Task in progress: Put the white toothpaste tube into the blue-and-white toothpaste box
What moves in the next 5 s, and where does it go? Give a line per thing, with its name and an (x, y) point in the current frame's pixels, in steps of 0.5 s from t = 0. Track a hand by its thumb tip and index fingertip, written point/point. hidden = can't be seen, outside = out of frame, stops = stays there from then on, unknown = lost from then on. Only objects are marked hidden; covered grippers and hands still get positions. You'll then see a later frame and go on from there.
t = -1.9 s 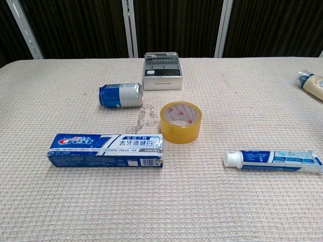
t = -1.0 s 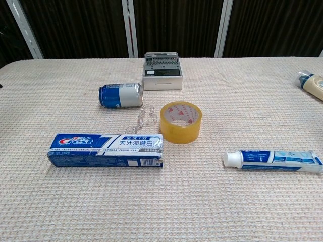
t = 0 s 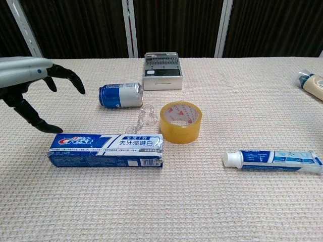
blue-and-white toothpaste box: (105, 150) (105, 150) (105, 150) (106, 150) (108, 145) (108, 133) (108, 107) (99, 71) (101, 64) (100, 55) (99, 55)
left robot hand: (62, 131)/(83, 93) (69, 152)/(93, 113) (73, 162)/(98, 124) (81, 165)/(104, 133) (85, 156)/(104, 130) (86, 142)/(101, 120) (86, 116)/(97, 93) (76, 82)/(84, 56) (79, 76)/(86, 50) (78, 67)/(84, 41) (76, 68)/(83, 41)
right robot hand: outside outside outside outside outside outside outside (321, 151)/(294, 115) (312, 169)/(287, 133) (306, 180)/(285, 146) (306, 178)/(287, 149)

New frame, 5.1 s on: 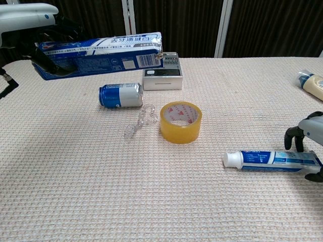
blue-and-white toothpaste box: (99, 56) (97, 57) (97, 56) (101, 56) (106, 64) (117, 67) (126, 67) (128, 69) (133, 67) (135, 69) (144, 74)
white-and-blue toothpaste tube: (274, 161) (274, 160) (273, 158) (274, 142) (274, 111) (273, 59) (275, 19) (265, 22) (260, 28) (253, 31) (246, 42)
left robot hand: (76, 69)/(83, 42) (75, 70)/(82, 43) (74, 70)/(80, 43) (78, 72)/(82, 45) (83, 81)/(86, 55) (94, 87)/(97, 61) (102, 90)/(104, 64) (105, 92)/(109, 66) (110, 90)/(114, 62) (114, 93)/(119, 66) (120, 96)/(126, 68)
right robot hand: (306, 177)/(288, 149) (304, 176)/(290, 150) (302, 173)/(295, 151) (304, 155)/(300, 135) (307, 119)/(306, 98) (317, 62)/(311, 38) (322, 19)/(317, 2) (316, 17)/(307, 0) (308, 24)/(299, 0) (297, 29)/(290, 2) (283, 42)/(282, 13)

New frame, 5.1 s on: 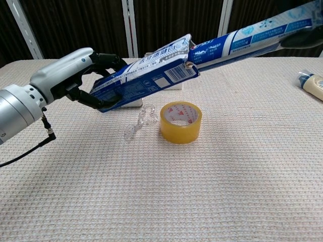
blue-and-white toothpaste box: (145, 74) (154, 74) (162, 67) (160, 60) (157, 62) (147, 45) (142, 70) (151, 116) (155, 135) (155, 146) (154, 153)
white-and-blue toothpaste tube: (245, 43) (224, 59) (206, 60) (207, 47) hidden hidden hidden hidden hidden hidden hidden
left robot hand: (121, 96)/(127, 68) (129, 94)/(136, 66) (137, 87)/(140, 59) (134, 83)/(135, 58) (132, 84)/(133, 63) (122, 68)/(122, 46) (115, 89)/(118, 66) (127, 123)/(133, 102) (133, 138)/(141, 119) (128, 139)/(140, 118) (113, 120)/(129, 98)
right robot hand: (281, 44)/(281, 14) (256, 62)/(259, 35) (240, 64)/(243, 37) (240, 49)/(244, 16) (245, 40)/(247, 0) outside outside outside outside outside outside

